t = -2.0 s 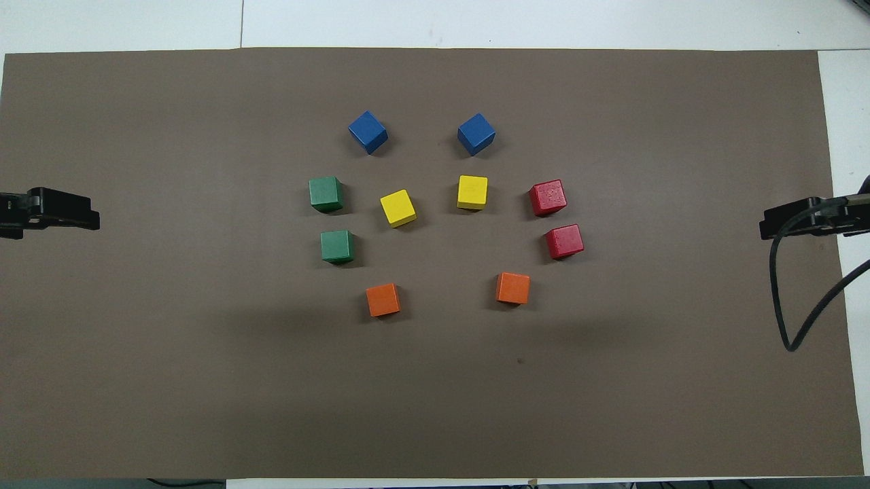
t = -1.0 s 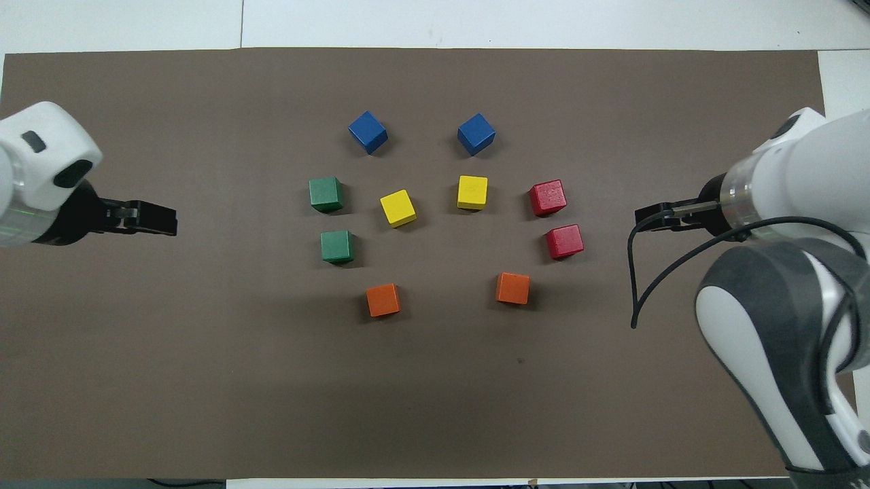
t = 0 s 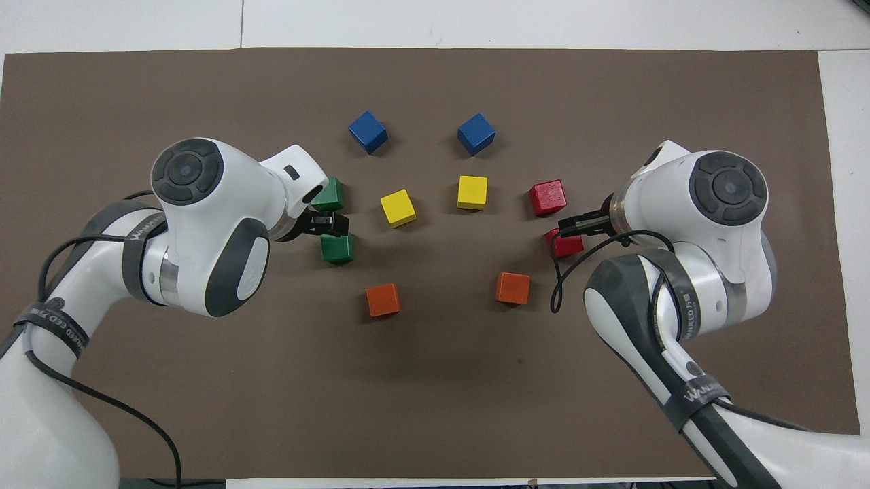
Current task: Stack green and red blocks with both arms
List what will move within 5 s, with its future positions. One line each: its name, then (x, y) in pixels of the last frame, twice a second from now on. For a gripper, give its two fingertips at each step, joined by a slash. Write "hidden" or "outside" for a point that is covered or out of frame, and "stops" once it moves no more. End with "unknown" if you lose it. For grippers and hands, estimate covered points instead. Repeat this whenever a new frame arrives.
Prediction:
green block: (337, 246) (337, 246) (334, 248) (292, 235) (213, 242) (130, 253) (103, 257) stops
red block: (564, 242) (564, 242) (564, 242) (562, 242) (614, 226) (675, 208) (692, 204) (686, 209) stops
robot's left gripper: (341, 233)/(293, 230) (355, 237)/(308, 235) (349, 241)/(320, 239) (307, 224)/(279, 226) (163, 225)/(134, 228) (117, 247)/(90, 250) (117, 249)/(90, 252) (125, 250)/(98, 253) (117, 249)/(76, 249) (117, 207)/(61, 208) (247, 182)/(194, 185)
robot's right gripper: (618, 218)/(567, 228) (607, 223)/(559, 233) (594, 232)/(547, 241) (582, 239)/(552, 244) (656, 203)/(627, 211) (715, 200)/(686, 206) (710, 203)/(681, 207) (701, 209)/(673, 212) (698, 211)/(671, 214) (708, 212)/(666, 217) (729, 199)/(678, 205)

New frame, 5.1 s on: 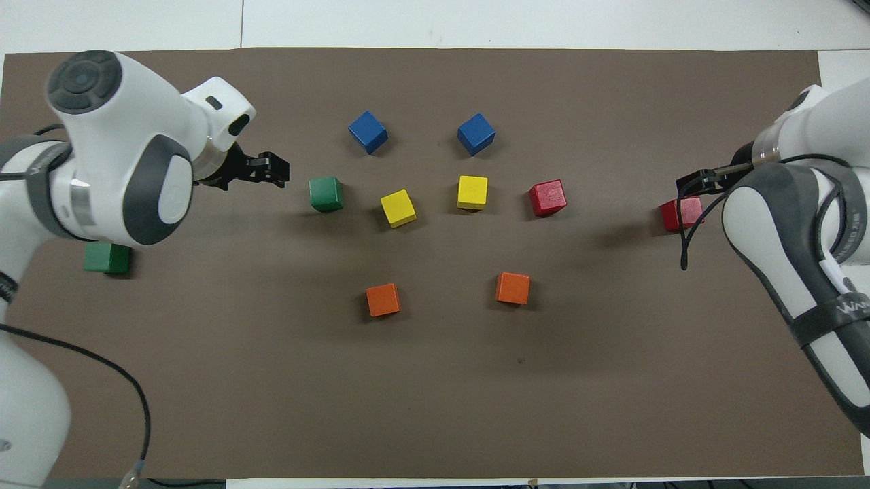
green block: (325, 194) (325, 194) (325, 194) (325, 194) (314, 192) (232, 173) (155, 205) (78, 239) (77, 250) stops
red block: (546, 197) (546, 197) (546, 197) (546, 197) (546, 197) (546, 197) (546, 197) (546, 197) (546, 197) (553, 188) (588, 175)
robot's left gripper: (271, 180)/(219, 183) (320, 171)/(273, 174) (336, 172)/(289, 175) (347, 182)/(301, 184) (343, 189)/(316, 191) (258, 165)/(229, 169) (95, 219)/(65, 217) (88, 240)/(59, 235) (97, 249)/(69, 244) stops
robot's right gripper: (738, 187)/(684, 194) (615, 173)/(557, 178) (582, 179)/(528, 185) (578, 185)/(528, 193) (588, 184)/(540, 194) (580, 190)/(533, 200) (580, 195)/(533, 203) (579, 195)/(533, 203) (578, 197)/(533, 204) (570, 200)/(543, 204) (651, 160)/(618, 166)

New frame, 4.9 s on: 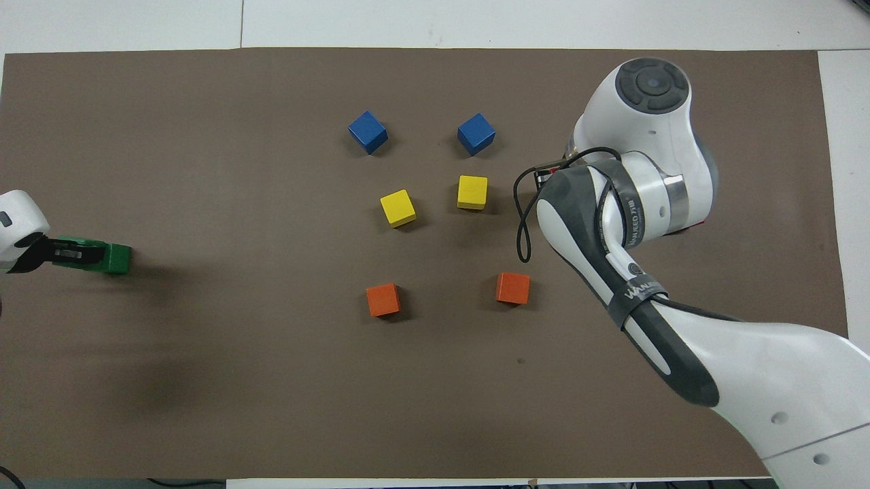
red block: (561, 177) (706, 165) (710, 185) (700, 198) (696, 204) stops
robot's left gripper: (96, 250)/(67, 246) (99, 250)/(70, 245) (110, 254)/(72, 248) (114, 254)/(66, 246) (75, 232)/(22, 222) (38, 231)/outside (21, 235)/outside (60, 220)/outside (85, 216)/(15, 218) (100, 209)/(30, 210) (106, 204)/(35, 204)
robot's right gripper: (625, 167)/(592, 172) (738, 163)/(704, 167) (733, 191)/(702, 193) (717, 204)/(687, 206) (713, 212)/(683, 215) (713, 206)/(684, 210) (711, 209)/(681, 212) (713, 212)/(684, 215) stops

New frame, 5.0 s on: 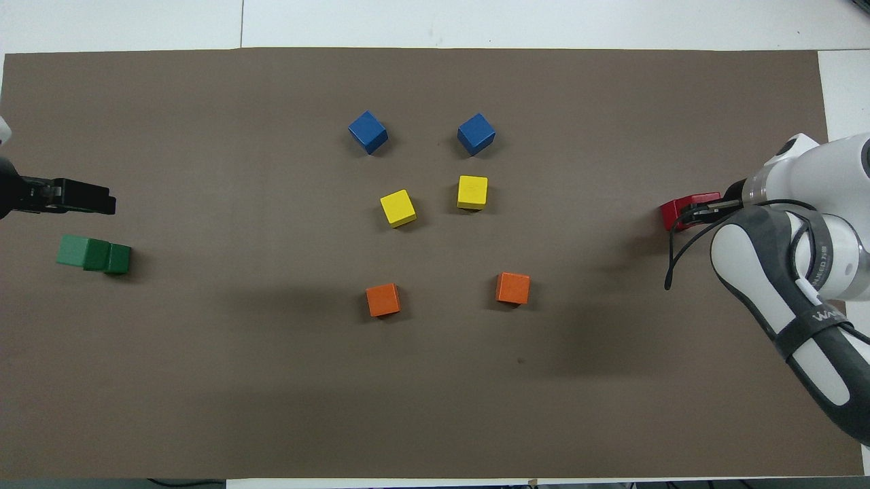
robot's left gripper: (106, 204)/(35, 204) (109, 213)/(40, 219) (111, 214)/(42, 221) (112, 223)/(43, 231) (113, 223)/(43, 230) (110, 222)/(40, 229) stops
robot's right gripper: (716, 215)/(687, 217) (716, 215)/(686, 217) (714, 215)/(685, 217) (723, 213)/(679, 217) (727, 211)/(677, 216) (765, 186)/(706, 194) (816, 237)/(742, 252) (828, 223)/(751, 236) (828, 219)/(751, 232) (794, 223)/(721, 234) (805, 224)/(732, 234)

